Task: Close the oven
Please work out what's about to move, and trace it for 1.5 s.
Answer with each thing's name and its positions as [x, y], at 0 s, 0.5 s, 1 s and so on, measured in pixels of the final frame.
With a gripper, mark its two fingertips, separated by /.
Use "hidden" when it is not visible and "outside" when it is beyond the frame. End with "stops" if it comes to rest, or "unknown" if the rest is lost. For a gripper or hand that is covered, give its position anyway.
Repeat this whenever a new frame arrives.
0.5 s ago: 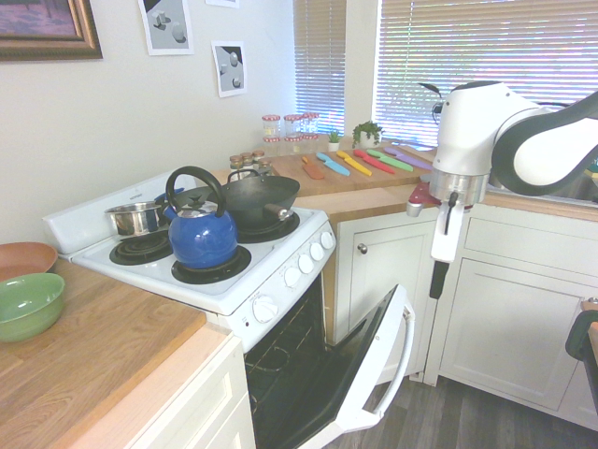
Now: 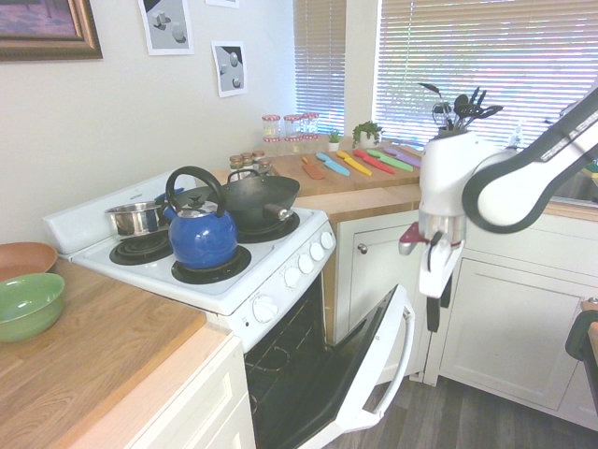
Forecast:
robot gripper: [433, 330]/[445, 307] [403, 370]/[414, 346] [389, 374]/[400, 351] [377, 378]/[389, 354]

